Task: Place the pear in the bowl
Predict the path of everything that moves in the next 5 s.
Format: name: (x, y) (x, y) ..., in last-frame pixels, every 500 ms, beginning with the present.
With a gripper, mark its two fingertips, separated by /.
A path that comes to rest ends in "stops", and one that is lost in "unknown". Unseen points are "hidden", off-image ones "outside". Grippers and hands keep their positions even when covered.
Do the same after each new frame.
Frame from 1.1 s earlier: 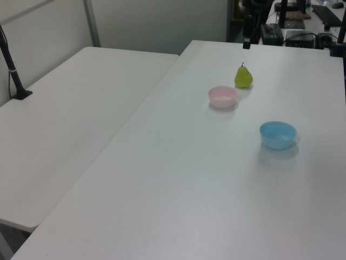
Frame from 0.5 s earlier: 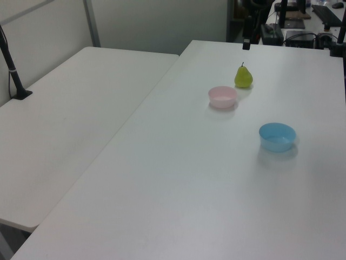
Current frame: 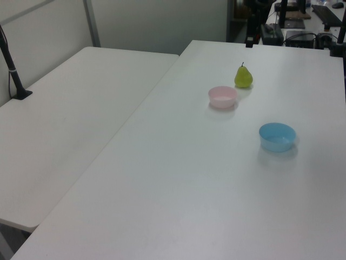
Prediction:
green pear: (243, 78) (243, 78) (243, 78) (243, 78) (243, 78) (243, 76) (240, 68) (234, 59) (221, 67) (219, 80) (221, 87)
gripper: (251, 38)/(249, 48) (256, 34)/(259, 45) (256, 45)/(252, 56) (253, 61)/(244, 69) (249, 71)/(240, 79) (248, 76)/(243, 82) (249, 61)/(243, 67) (238, 57)/(233, 63) (225, 64)/(220, 71) (223, 77)/(218, 84) (225, 84)/(220, 92)

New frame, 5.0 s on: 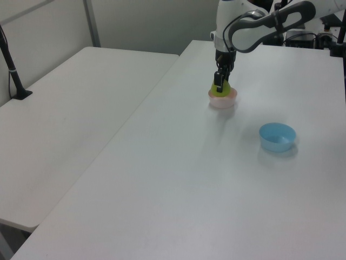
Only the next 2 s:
gripper: (225, 84)/(220, 92) (226, 89)/(221, 97) (230, 85)/(221, 94) (233, 66)/(223, 75) (257, 34)/(248, 44)

